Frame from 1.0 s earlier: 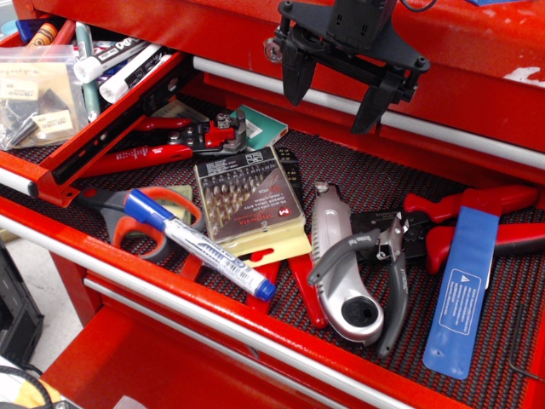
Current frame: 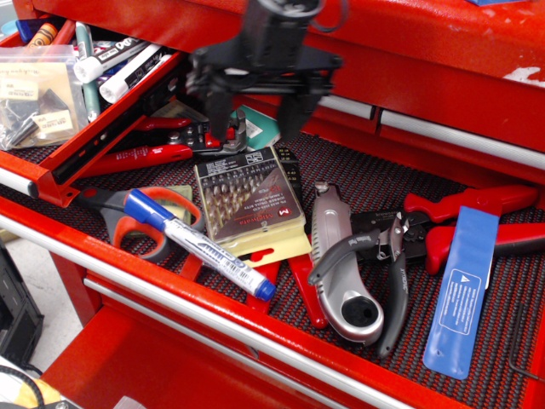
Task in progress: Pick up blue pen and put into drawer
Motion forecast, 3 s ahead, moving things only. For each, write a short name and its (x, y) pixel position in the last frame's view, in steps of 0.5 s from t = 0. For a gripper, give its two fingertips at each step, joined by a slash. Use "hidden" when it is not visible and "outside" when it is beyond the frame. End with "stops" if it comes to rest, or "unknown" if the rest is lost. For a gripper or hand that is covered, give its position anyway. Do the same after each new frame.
blue and white marker pen: (198, 245) (198, 245) (198, 245) (205, 243) (212, 241) (145, 143) (27, 19)
black robot gripper: (219, 140)/(286, 140) (188, 212)/(249, 195) (184, 271)/(241, 243) (193, 267)/(235, 244) (202, 262)/(230, 245) (153, 182)/(185, 170) outside

